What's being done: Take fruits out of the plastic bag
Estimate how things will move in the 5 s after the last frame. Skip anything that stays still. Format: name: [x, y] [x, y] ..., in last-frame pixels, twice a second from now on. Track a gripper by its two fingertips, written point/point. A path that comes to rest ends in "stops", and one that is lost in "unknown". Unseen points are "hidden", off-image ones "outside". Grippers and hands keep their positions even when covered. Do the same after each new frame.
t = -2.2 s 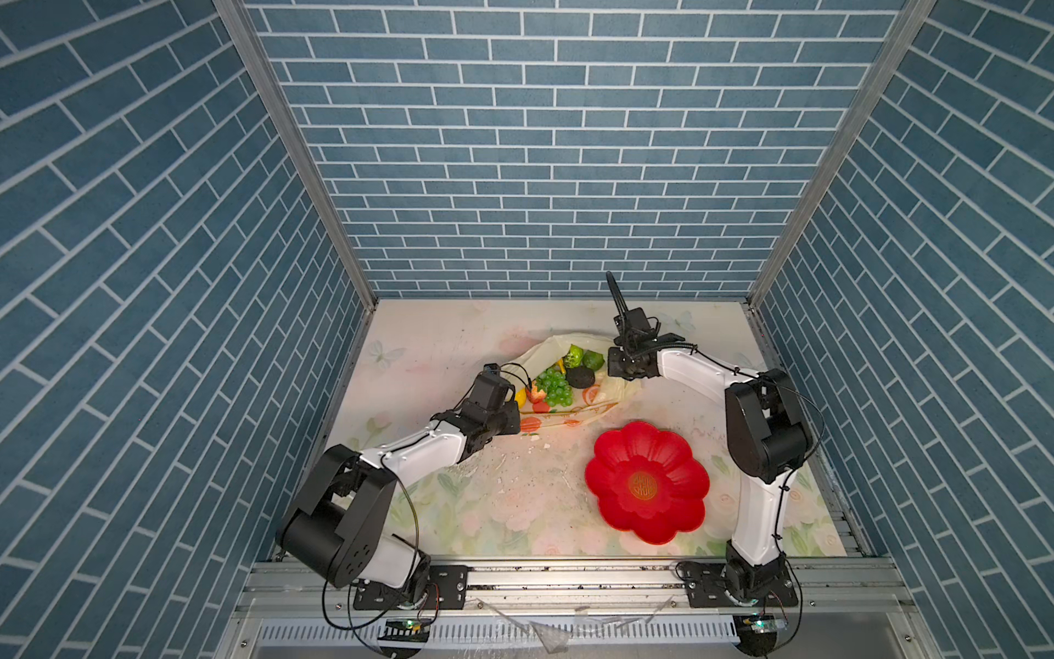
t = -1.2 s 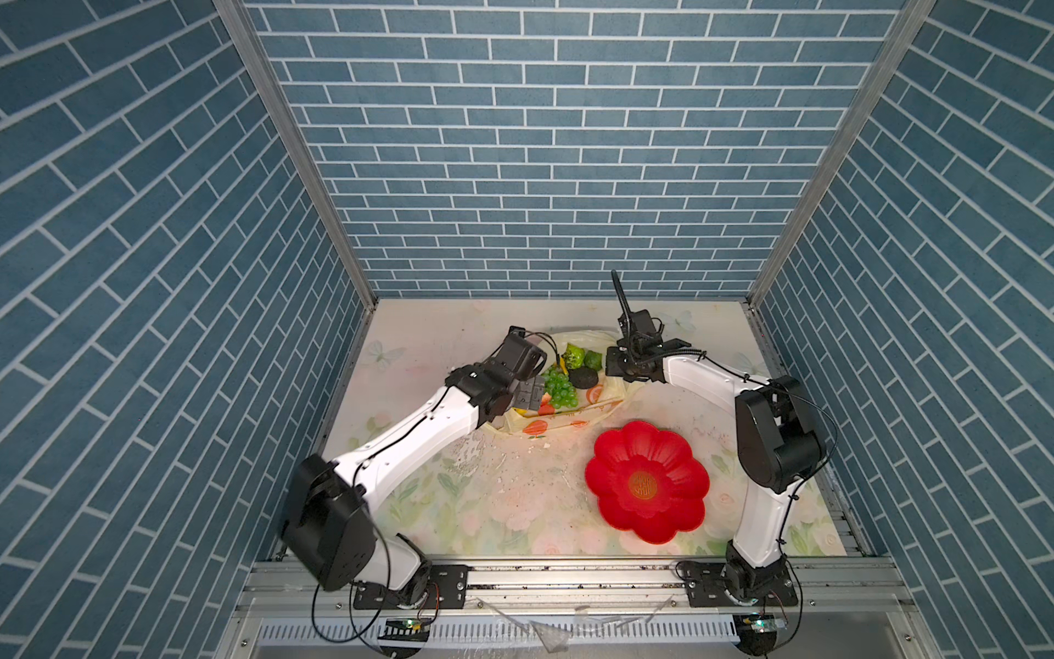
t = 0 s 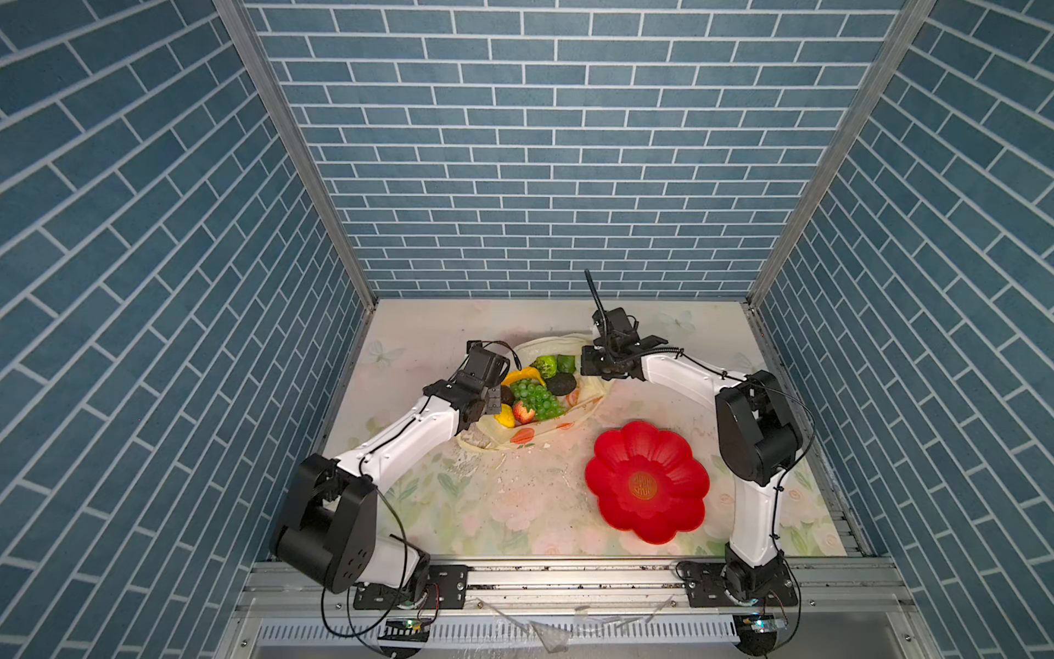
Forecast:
robot's right gripper: [585, 363]/[585, 363] [587, 367]/[588, 367] [576, 368]/[589, 367] [548, 376]/[564, 374] [541, 363]/[561, 361] [535, 355]/[558, 361] [530, 354]/[553, 362] [530, 356]/[551, 363] [535, 359]/[557, 364] [540, 370]/[564, 370] [576, 402]/[602, 396]

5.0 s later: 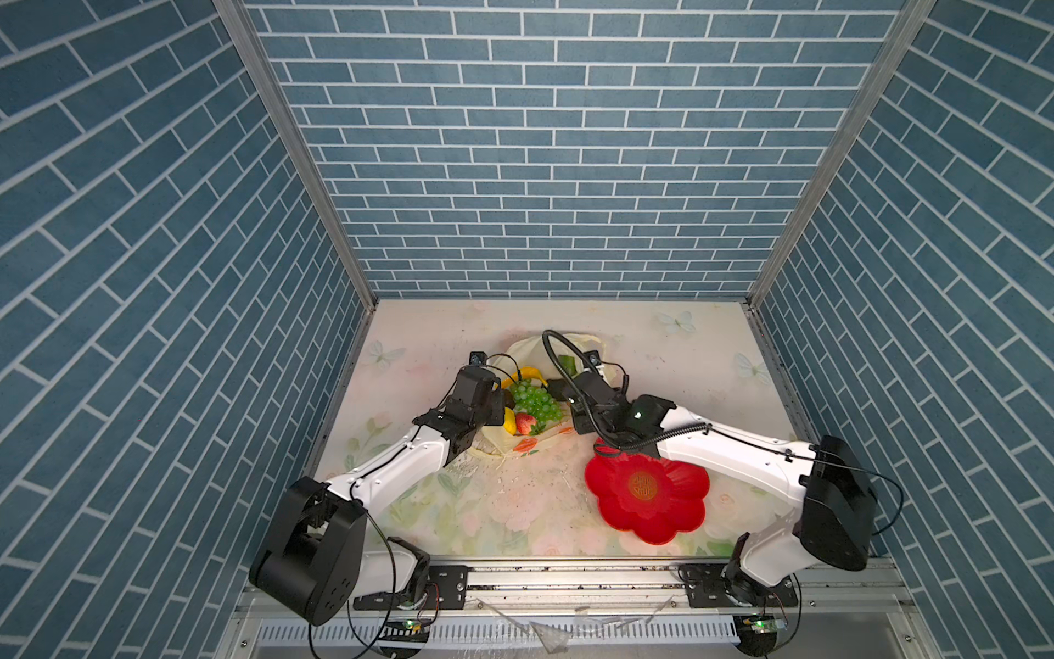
red flower-shaped bowl: [647, 481] [647, 481] [647, 483] [652, 469] [656, 456] stops
bumpy light green fruit: hidden hidden hidden hidden [680, 432] [674, 433] [669, 433] hidden hidden [672, 461] [672, 461]
robot's right gripper: [576, 402]/[602, 396] [623, 446]/[650, 440] [633, 452]/[658, 447] [650, 435]/[676, 434] [665, 430]/[690, 430] [652, 433]/[679, 430] [650, 436]/[679, 433] [650, 438]/[679, 435] [660, 439]/[689, 438] [607, 394]/[637, 392] [555, 363]/[579, 361]

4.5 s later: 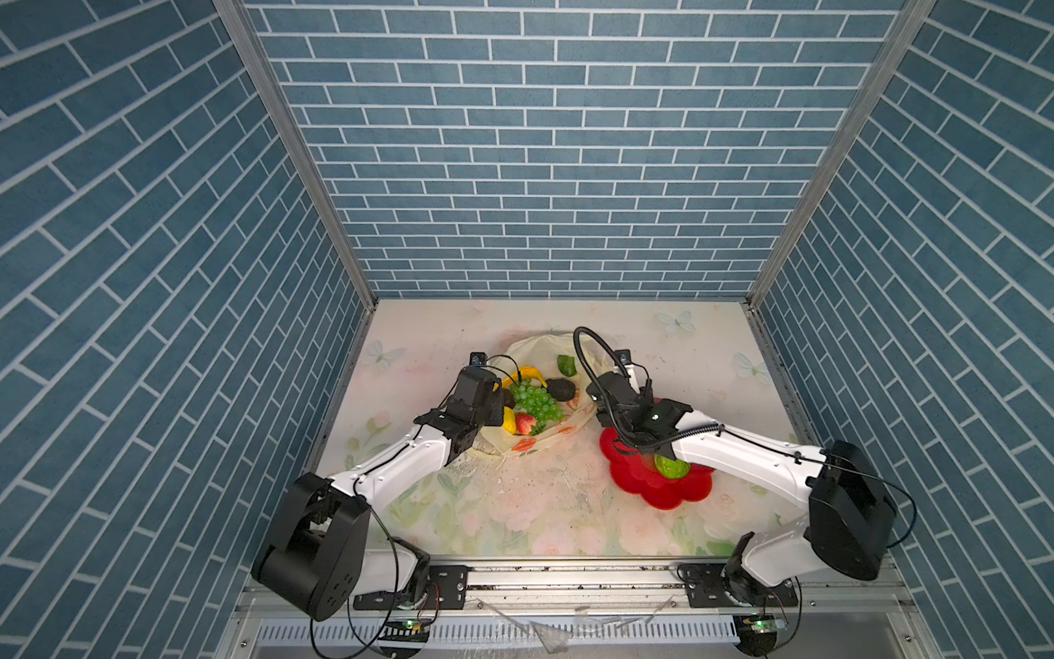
dark green lime: [567, 364] hidden hidden hidden hidden hidden hidden hidden [657, 486] [662, 490] [665, 492]
robot's right gripper: [607, 394]/[637, 392] [555, 363]/[579, 361] [552, 359]/[572, 358] [556, 362]/[577, 361] [557, 362]/[575, 362] [560, 365]/[579, 365] [565, 376]/[583, 375] [608, 418]/[629, 417] [636, 472]/[657, 471] [648, 492]/[671, 491] [653, 491]/[677, 491]

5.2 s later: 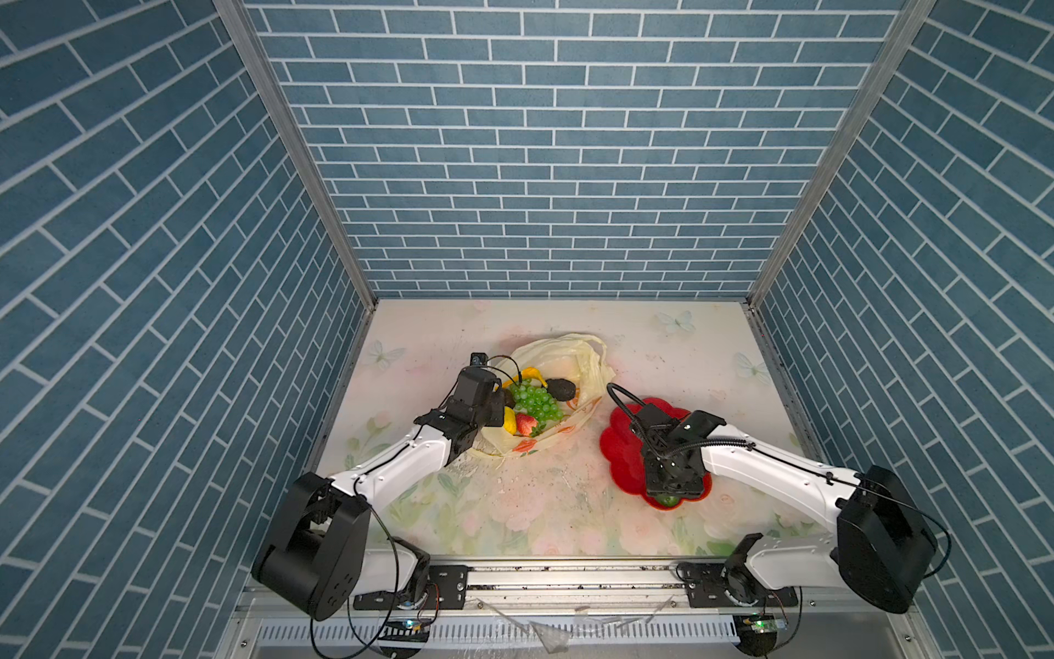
black avocado: [560, 389] [560, 389] [560, 389] [560, 389] [560, 389] [560, 389] [560, 389] [560, 389] [579, 390] [611, 410] [630, 425]
robot's right gripper: [652, 490]/[677, 491] [651, 489]/[679, 490] [651, 472]/[681, 471] [600, 402]/[625, 393] [566, 397]/[581, 381] [557, 392]/[570, 376] [556, 396]/[565, 383] [556, 396]/[565, 383] [578, 395]/[589, 382] [608, 419]/[623, 407] [620, 430]/[638, 425]

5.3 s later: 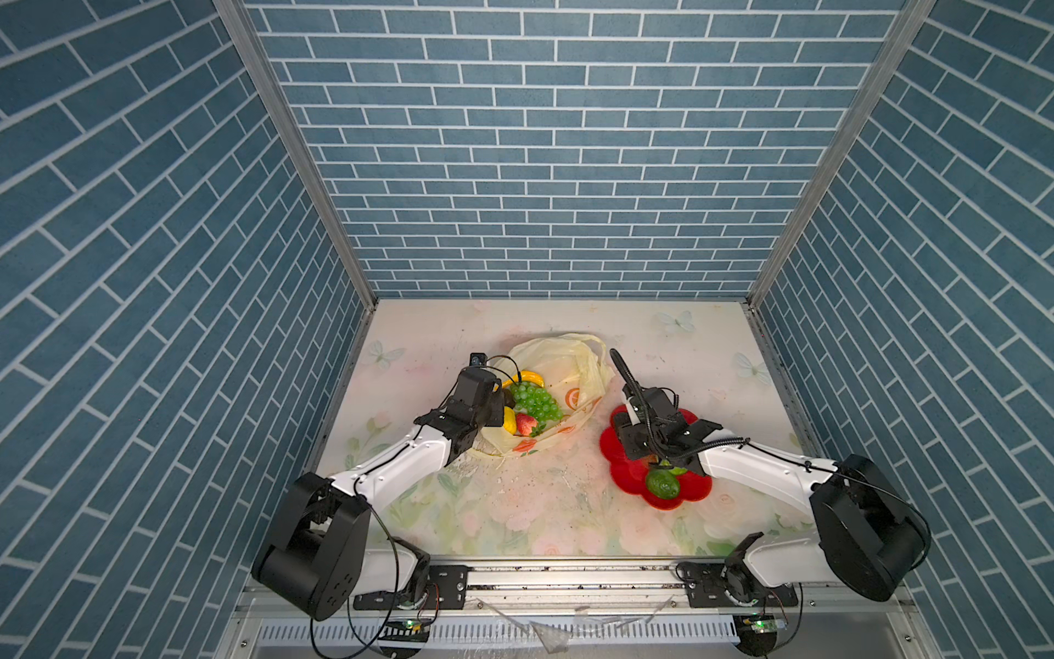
robot's right gripper: [619, 436]/[637, 431] [622, 440]/[640, 434] [620, 438]/[641, 431] [619, 438]/[642, 431] [618, 429]/[646, 420] [556, 397]/[580, 390] [506, 410]/[527, 405] [494, 416]/[516, 412] [489, 419]/[514, 415] [492, 422]/[514, 419] [507, 404]/[529, 402]

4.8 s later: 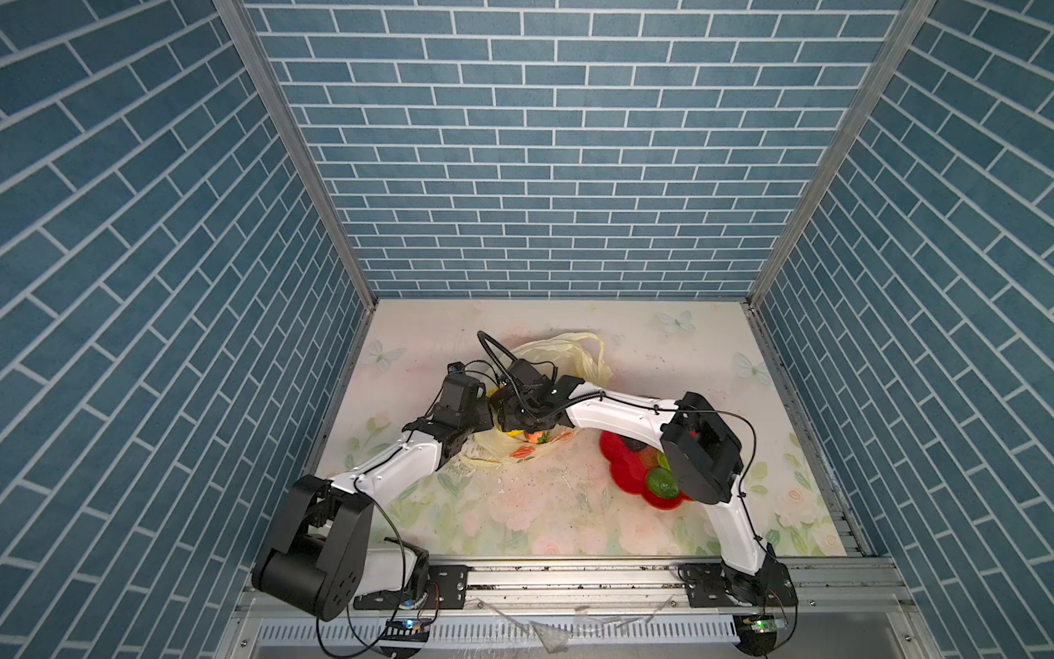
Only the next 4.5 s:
yellow lemon: [512, 423] [558, 416] [617, 448] [640, 471] [643, 473] [643, 473] [641, 470] stops
robot's right gripper: [499, 419]/[520, 416] [537, 404]/[559, 401] [611, 447]/[635, 441] [625, 470]/[648, 462] [628, 474]/[653, 465] [630, 477]/[657, 466] [630, 477]/[660, 465] [629, 472]/[661, 459] [595, 428]/[621, 421] [517, 405]/[538, 399]

